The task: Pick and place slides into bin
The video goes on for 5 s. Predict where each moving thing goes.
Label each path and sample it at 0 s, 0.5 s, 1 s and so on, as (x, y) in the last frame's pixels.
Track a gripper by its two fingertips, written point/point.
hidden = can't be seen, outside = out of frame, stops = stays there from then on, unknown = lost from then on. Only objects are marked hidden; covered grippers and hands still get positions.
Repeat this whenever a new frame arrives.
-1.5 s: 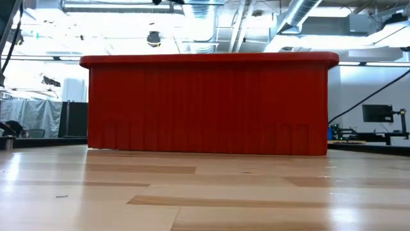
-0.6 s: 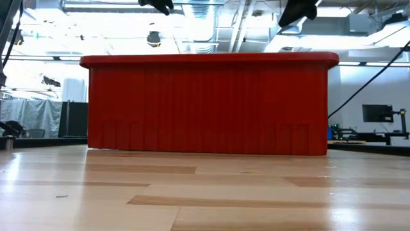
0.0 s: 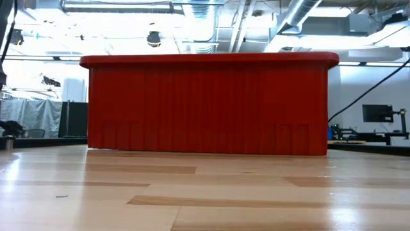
robot's left gripper: outside outside outside outside outside outside (122, 24)/(120, 13) (113, 32)/(108, 20) (110, 37)/(104, 26) (110, 38)/(105, 27) (106, 34)/(98, 37)
robot's right gripper: outside outside outside outside outside outside outside outside/(347, 2) (347, 16)/(343, 20) (345, 31)/(341, 36) (346, 31)/(342, 36)

